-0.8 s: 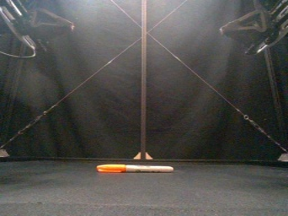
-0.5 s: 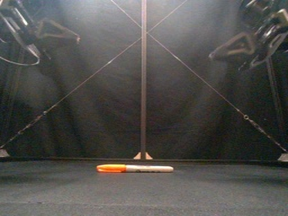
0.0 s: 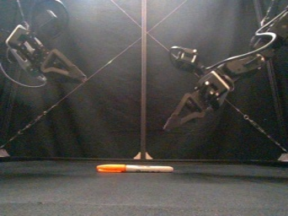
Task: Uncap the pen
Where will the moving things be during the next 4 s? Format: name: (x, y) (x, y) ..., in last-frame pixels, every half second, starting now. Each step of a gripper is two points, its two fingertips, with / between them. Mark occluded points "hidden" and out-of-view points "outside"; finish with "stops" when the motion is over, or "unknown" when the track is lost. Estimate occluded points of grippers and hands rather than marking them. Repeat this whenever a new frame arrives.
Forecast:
orange pen cap: (111, 169) (111, 169) (111, 150) (111, 131) (111, 116) (112, 114) (103, 110) (95, 106) (94, 104)
white marker pen body: (141, 169) (141, 169) (140, 151) (139, 133) (138, 118) (139, 116) (156, 114) (173, 109) (180, 104)
robot's left gripper: (78, 76)/(74, 70) (80, 86)/(70, 73) (86, 90)/(77, 79) (103, 100)/(99, 90) (105, 111)/(101, 103) (104, 113)/(101, 110) (94, 110)/(90, 107) (87, 106)/(83, 102) (88, 103)/(84, 99)
robot's right gripper: (170, 113)/(168, 115) (160, 135)/(157, 137) (159, 151)/(157, 152) (153, 115)/(152, 117) (156, 107)/(155, 109) (156, 107)/(155, 110) (174, 107)/(172, 110) (194, 98)/(191, 102) (196, 97)/(193, 100)

